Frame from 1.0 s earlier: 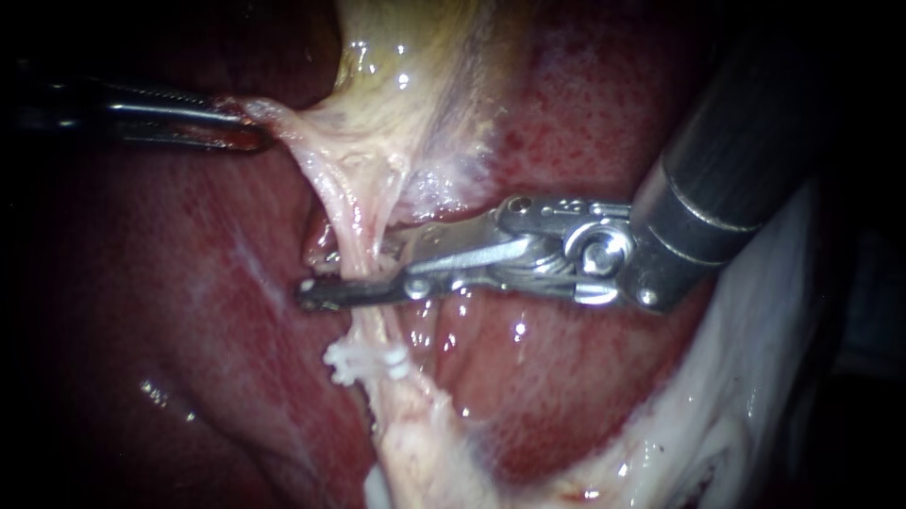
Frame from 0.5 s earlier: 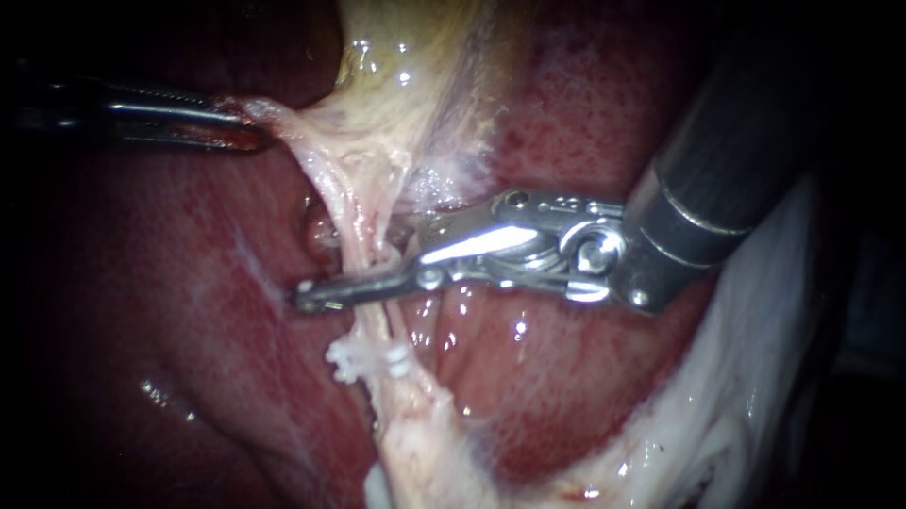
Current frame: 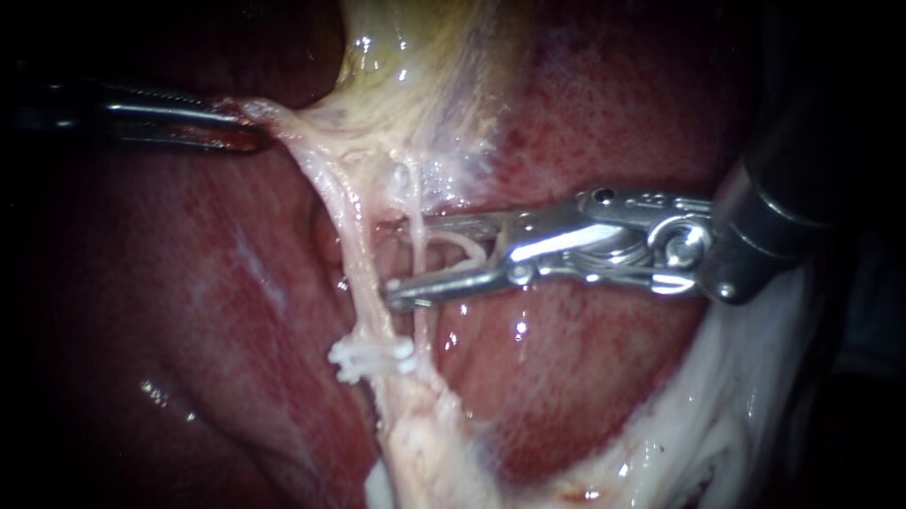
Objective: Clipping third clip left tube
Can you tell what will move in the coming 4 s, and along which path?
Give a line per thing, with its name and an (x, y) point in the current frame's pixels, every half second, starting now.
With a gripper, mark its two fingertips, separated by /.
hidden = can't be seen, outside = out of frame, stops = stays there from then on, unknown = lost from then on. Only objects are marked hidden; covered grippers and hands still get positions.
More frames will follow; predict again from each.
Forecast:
white surgical clip: (437, 259) (490, 259) (449, 268) (441, 263) (424, 276) (383, 278) (350, 275) (345, 271) (341, 266)
right gripper: (382, 226)/(384, 297) (444, 228)/(430, 300) (406, 238)/(391, 307) (397, 233)/(383, 299) (381, 249)/(369, 315) (336, 253)/(324, 315) (302, 254)/(286, 312) (292, 254)/(277, 302) (286, 257)/(279, 276)

